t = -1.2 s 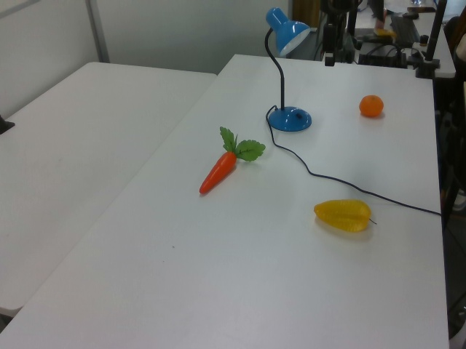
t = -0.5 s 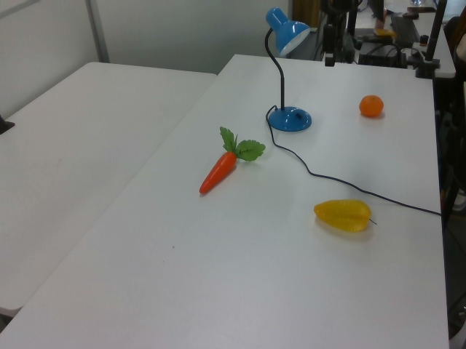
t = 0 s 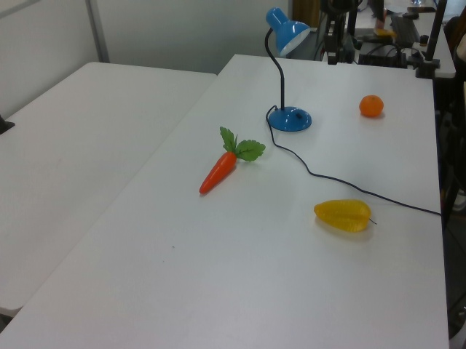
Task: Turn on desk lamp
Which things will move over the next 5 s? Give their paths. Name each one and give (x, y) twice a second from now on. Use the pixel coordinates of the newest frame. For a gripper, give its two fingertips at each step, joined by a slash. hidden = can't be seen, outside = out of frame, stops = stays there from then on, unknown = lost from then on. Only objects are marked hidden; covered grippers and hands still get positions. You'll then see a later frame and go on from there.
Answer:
gripper: (334, 60)/(332, 64) (334, 64)/(334, 64) (327, 91)/(327, 91) (319, 116)/(319, 116) (309, 114)/(309, 114) (301, 111)/(301, 111) stops

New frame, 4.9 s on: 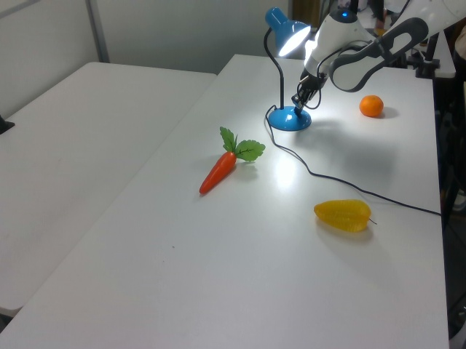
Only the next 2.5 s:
gripper: (297, 111)/(297, 111) (307, 112)/(307, 113) (319, 95)/(319, 95) (336, 73)/(335, 74) (342, 67)/(338, 77) (343, 56)/(336, 72)

